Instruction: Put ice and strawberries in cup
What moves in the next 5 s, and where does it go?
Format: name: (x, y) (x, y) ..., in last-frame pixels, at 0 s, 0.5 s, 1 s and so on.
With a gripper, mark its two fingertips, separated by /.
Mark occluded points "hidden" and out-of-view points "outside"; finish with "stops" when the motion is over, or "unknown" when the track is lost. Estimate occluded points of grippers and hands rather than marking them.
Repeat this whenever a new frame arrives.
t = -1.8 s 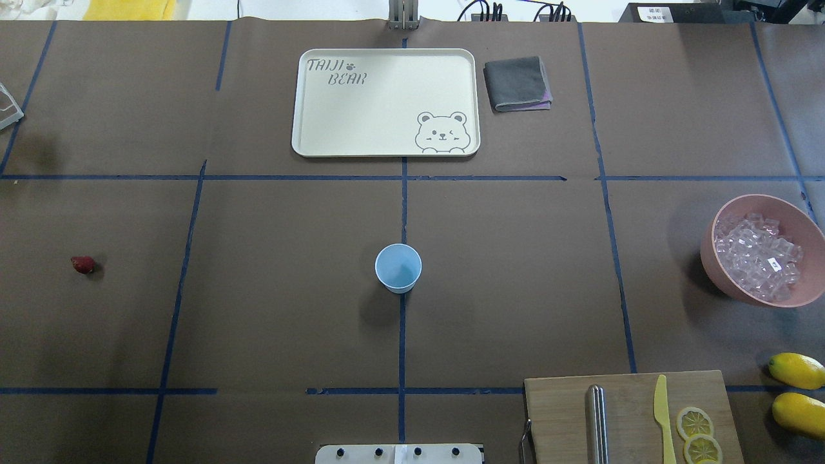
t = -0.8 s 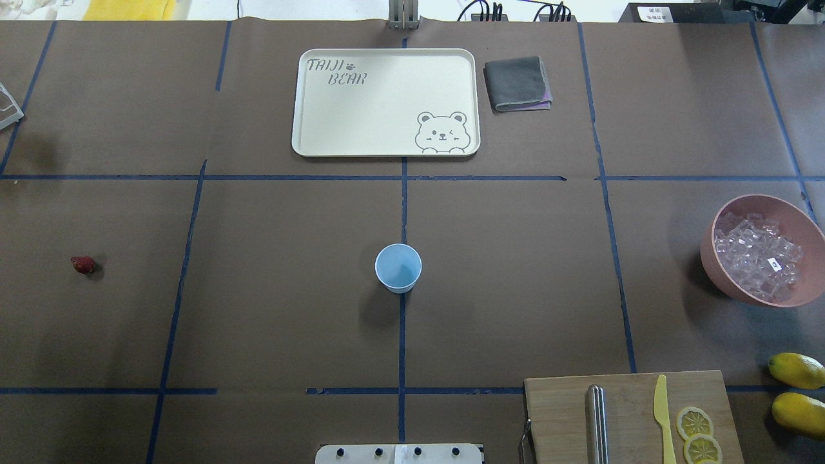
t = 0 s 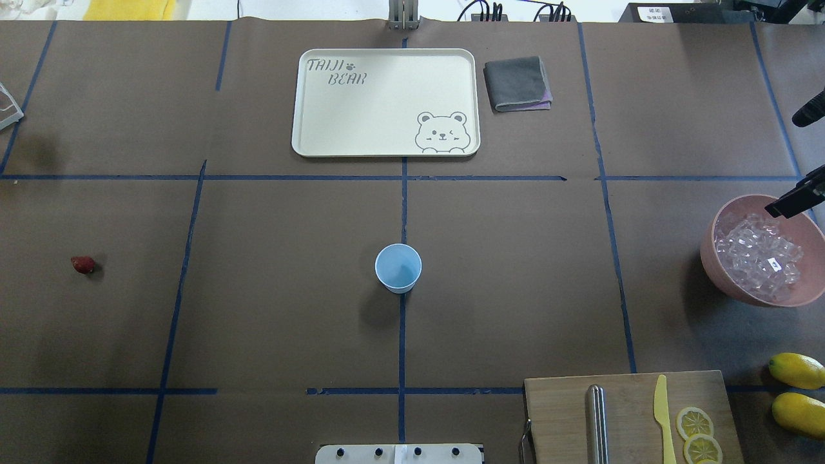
clear ice cube: (737, 250) (737, 250) (737, 250) (737, 250) (737, 250) (735, 236) (733, 220) (727, 204) (677, 192) (647, 184) hidden
right gripper: (766, 208)/(773, 217) (754, 224)/(763, 233) (744, 238)/(751, 246) (734, 240)/(743, 249) (732, 244)/(740, 253) (731, 231)/(738, 240) (729, 214)/(735, 223) (723, 198)/(728, 207) (673, 185)/(678, 194) (583, 195)/(587, 205) (488, 222)/(492, 233)

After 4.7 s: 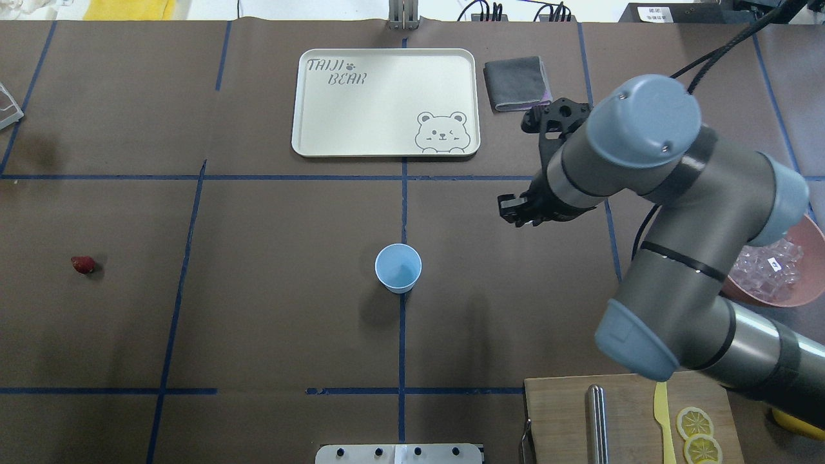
right gripper: (521, 213)/(525, 224) (465, 229)/(468, 239) (409, 251)/(410, 262) (395, 260)/(395, 274) (417, 252)/(418, 267) (451, 237)/(454, 251) (485, 222)/(489, 236) (576, 212)/(582, 227) (679, 214)/(685, 227) (740, 234)/(745, 246) (757, 245)/(761, 257)

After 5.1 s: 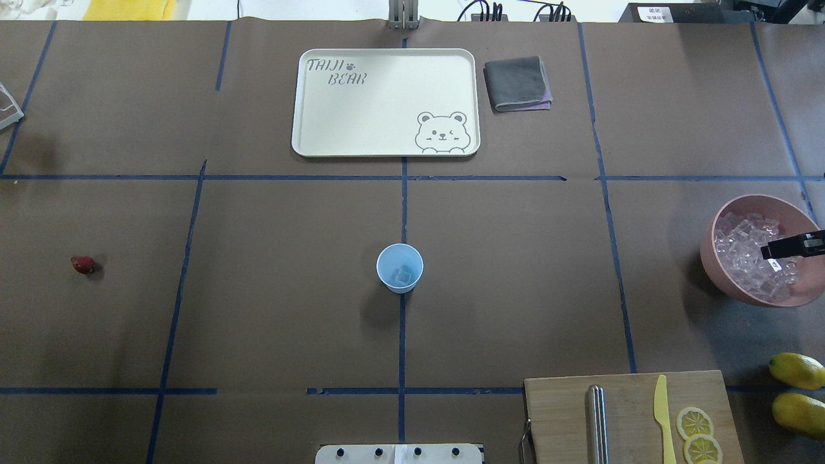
clear ice cube: (768, 251) (768, 251) (768, 251) (774, 247) (780, 242) (767, 233) (703, 214) (640, 196) (546, 204) (450, 237) hidden
right gripper: (761, 247)/(764, 259) (761, 246)/(765, 257) (762, 244)/(766, 256) (767, 240)/(771, 251) (775, 234)/(779, 245) (762, 225)/(765, 236) (699, 207)/(703, 218) (636, 189)/(640, 199) (542, 197)/(546, 208) (443, 233)/(444, 244) (400, 252)/(400, 262)

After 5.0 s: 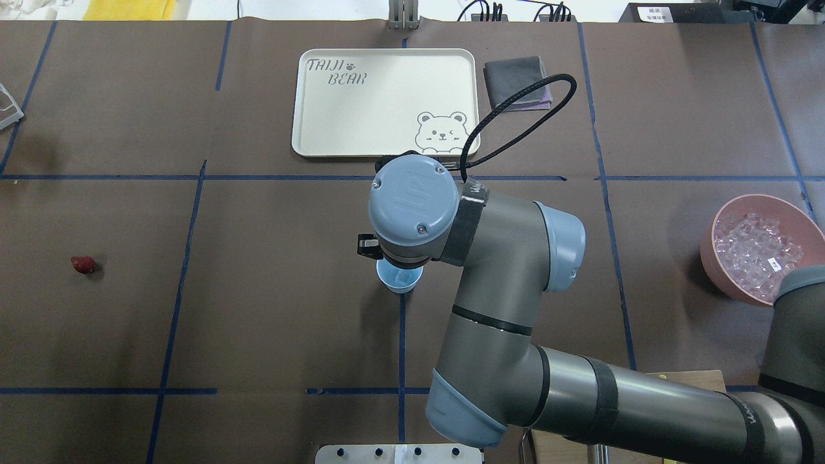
right gripper: (400, 251)/(400, 262) (397, 261)/(397, 272) (407, 247)/(408, 262) (443, 215)/(445, 230) (506, 195)/(511, 211) (629, 187)/(636, 202) (726, 202)/(733, 214) (737, 219)/(742, 232) (748, 237)/(752, 249) (751, 253)/(756, 264) (753, 264)/(758, 276)

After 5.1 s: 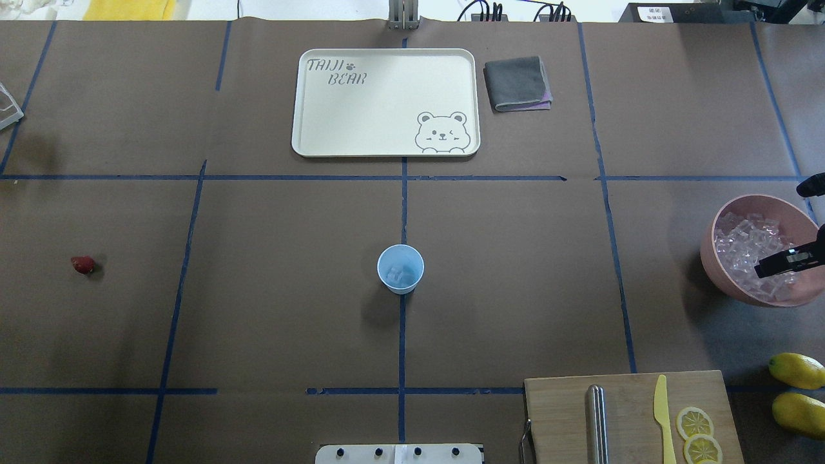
clear ice cube with a white patch: hidden (766, 271) (764, 269) (762, 266) (747, 247) (723, 219) (637, 199) (565, 210) (414, 245) hidden hidden
right gripper: (754, 267)/(759, 278) (759, 266)/(764, 276) (759, 263)/(764, 274) (759, 261)/(764, 273) (744, 241)/(749, 253) (721, 212)/(726, 224) (635, 194)/(639, 204) (563, 204)/(566, 214) (412, 239)/(414, 249) (396, 258)/(396, 269) (396, 253)/(396, 267)

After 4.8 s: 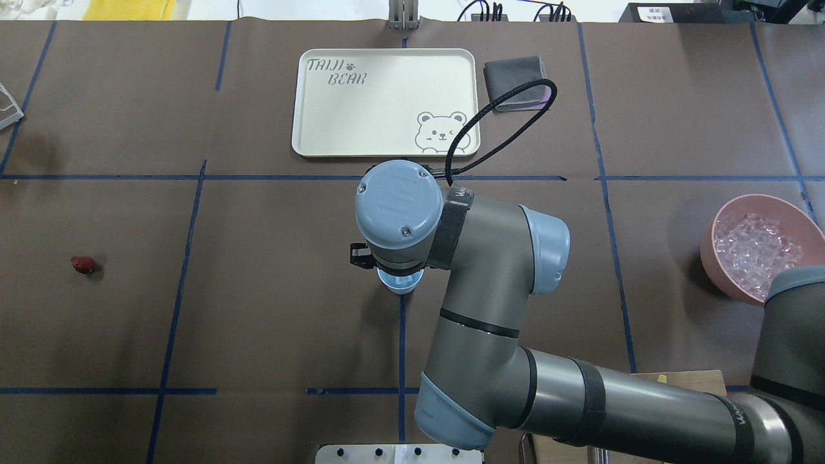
right gripper: (396, 260)/(396, 273) (398, 237)/(398, 252) (458, 177)/(462, 192) (593, 141)/(600, 155) (736, 128)/(744, 139) outside outside outside outside outside outside

